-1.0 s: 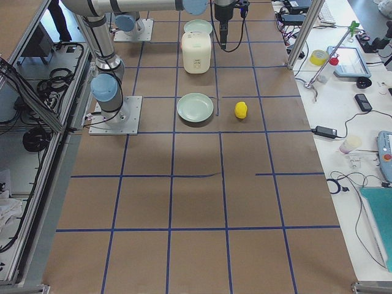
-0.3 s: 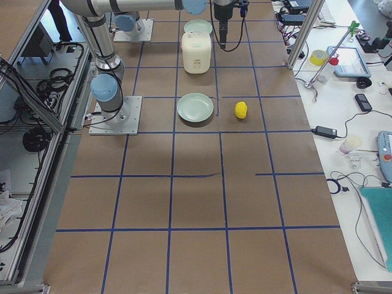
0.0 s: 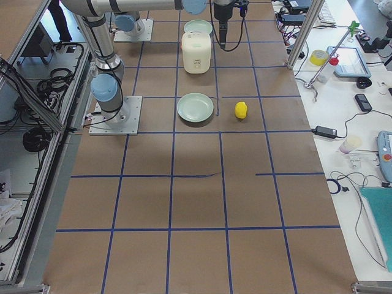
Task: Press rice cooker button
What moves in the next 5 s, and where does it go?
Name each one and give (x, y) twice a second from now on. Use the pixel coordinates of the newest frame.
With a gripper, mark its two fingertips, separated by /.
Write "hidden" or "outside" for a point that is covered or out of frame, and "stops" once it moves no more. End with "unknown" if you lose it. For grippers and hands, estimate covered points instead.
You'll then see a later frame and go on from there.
cream rice cooker lid: (197, 42) (197, 42) (197, 42) (197, 42) (197, 42) (197, 42) (197, 42) (197, 42) (197, 42) (197, 40) (197, 29)
black robot gripper: (223, 48)/(223, 47) (223, 48)/(223, 47) (223, 48)/(223, 47) (218, 46)/(218, 44) (212, 44)/(212, 43) (205, 45)/(205, 44) (200, 46)/(200, 44) (199, 47)/(199, 45) (199, 46)/(199, 45) (201, 44)/(201, 43) (209, 40)/(209, 38)

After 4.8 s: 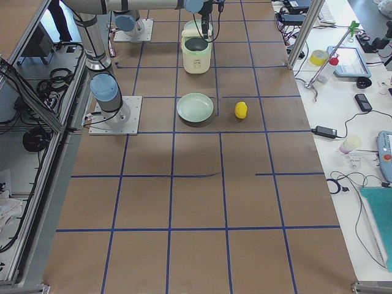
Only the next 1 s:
black robot gripper: (206, 39)/(206, 37) (213, 41)/(213, 40) (221, 44)/(221, 43)

